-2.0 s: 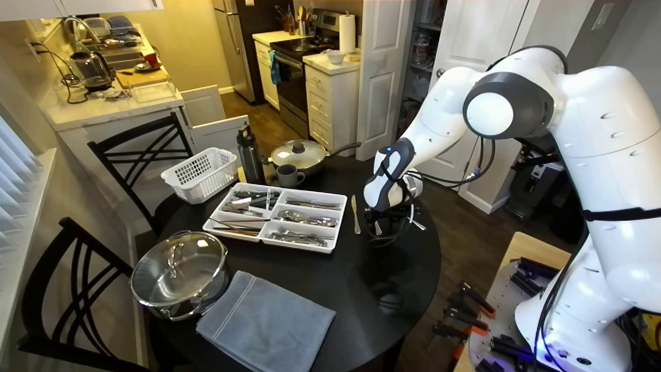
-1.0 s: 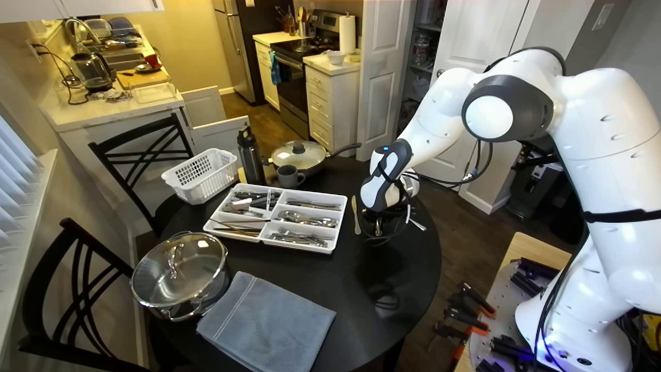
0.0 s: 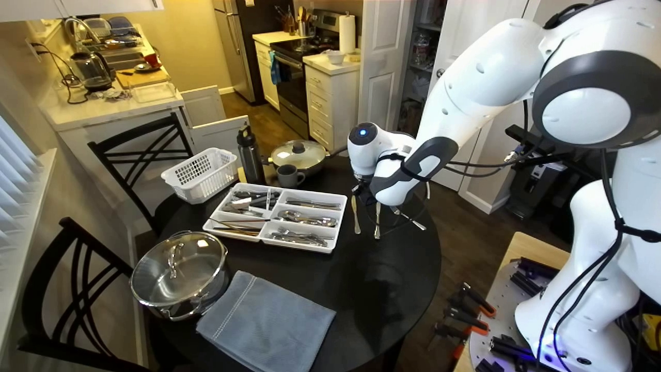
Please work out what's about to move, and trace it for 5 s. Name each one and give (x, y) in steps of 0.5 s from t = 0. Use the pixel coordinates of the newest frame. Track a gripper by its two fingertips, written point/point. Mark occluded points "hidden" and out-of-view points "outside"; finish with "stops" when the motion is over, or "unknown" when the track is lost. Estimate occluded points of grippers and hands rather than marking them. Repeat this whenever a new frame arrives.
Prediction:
gripper: (374, 194)/(369, 196) (367, 199)/(362, 202) (367, 219)/(353, 222) (371, 227)/(351, 228) (384, 216)/(363, 217) (386, 220)/(364, 221) (386, 231)/(367, 231) (380, 230)/(371, 230) (378, 230)/(373, 230) (382, 215)/(376, 215) (381, 207)/(369, 209)

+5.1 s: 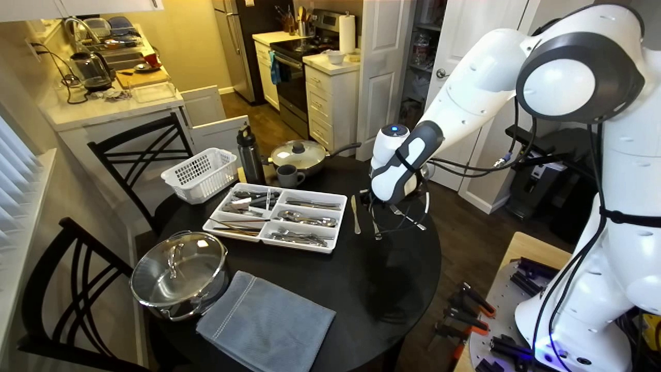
silver table knife: (374, 220) (374, 220) (374, 220) (375, 219) (377, 217) (372, 209) (352, 190) (335, 180) (322, 182) (318, 188) (316, 193)
gripper: (381, 207)/(368, 209) (385, 217)/(362, 219) (391, 228)/(370, 230) (385, 230)/(375, 231) (382, 230)/(378, 231) (390, 217)/(386, 218) (372, 197)/(369, 199) (347, 183)/(345, 186) (337, 181)/(336, 185) (334, 187)/(334, 191) (331, 192)/(331, 195)

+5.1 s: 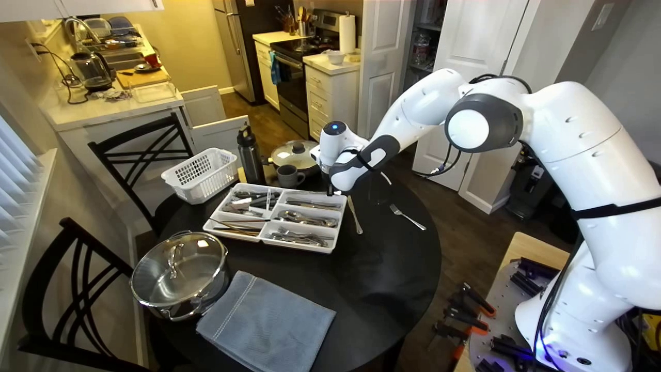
gripper: (329, 192)/(329, 195) (328, 190)/(327, 198) (328, 181)/(321, 196) (350, 194)/(335, 206) (365, 210)/(345, 216) (374, 217)/(354, 222) (376, 219)/(356, 223) (377, 218)/(356, 222) (372, 221)/(353, 224) (368, 221)/(359, 222) (366, 221)/(361, 222)

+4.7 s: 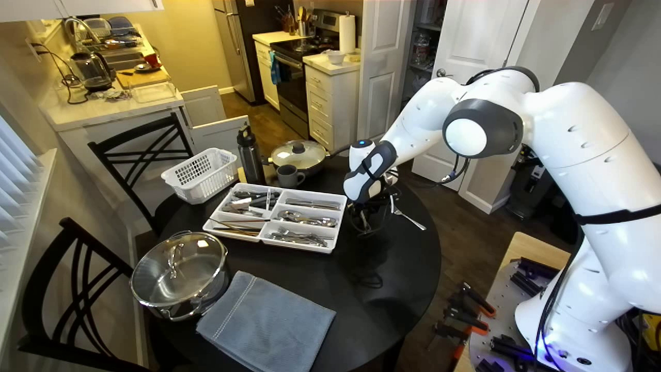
silver table knife: (362, 212) (363, 209) (360, 203) (342, 195) (327, 187) (322, 186) (319, 188) (315, 194) (313, 202) stops
gripper: (366, 221)/(362, 222) (366, 221)/(361, 222) (368, 210)/(363, 212) (352, 201)/(348, 204) (339, 193)/(336, 197) (337, 189)/(335, 193) (332, 189)/(331, 193) (326, 189)/(325, 194) (323, 187)/(322, 197) (322, 175)/(317, 194) (350, 199)/(341, 216)

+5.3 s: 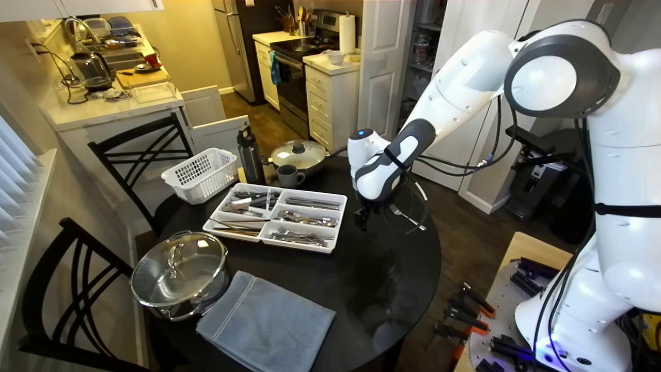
silver fork: (407, 217) (407, 217) (407, 217) (407, 217) (407, 217) (402, 218) (390, 219) (370, 208) (343, 197) (321, 200) (309, 211)
gripper: (376, 214)/(364, 230) (402, 217)/(389, 231) (400, 212)/(390, 226) (408, 214)/(398, 227) (412, 216)/(402, 227) (403, 219)/(398, 224) (389, 222)/(388, 224) (369, 211)/(368, 212) (343, 194)/(342, 196) (307, 199)/(307, 201) (298, 213)/(298, 215)

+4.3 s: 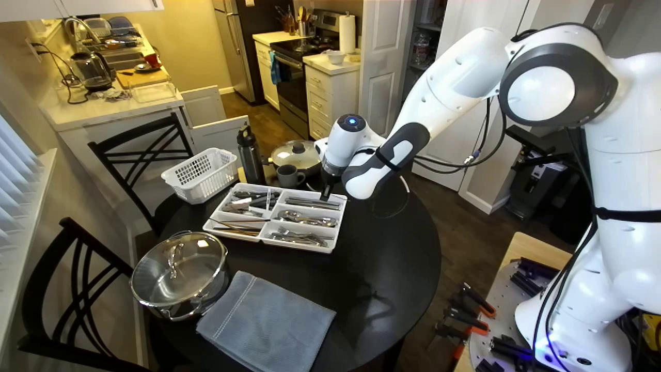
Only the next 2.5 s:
silver fork: (326, 195) (315, 206) (303, 217) (304, 223) (303, 227) (302, 234)
gripper: (325, 194)/(324, 196) (298, 207)/(297, 209) (297, 219)/(297, 221) (304, 222)/(304, 224) (305, 216)/(303, 226) (307, 211)/(302, 227)

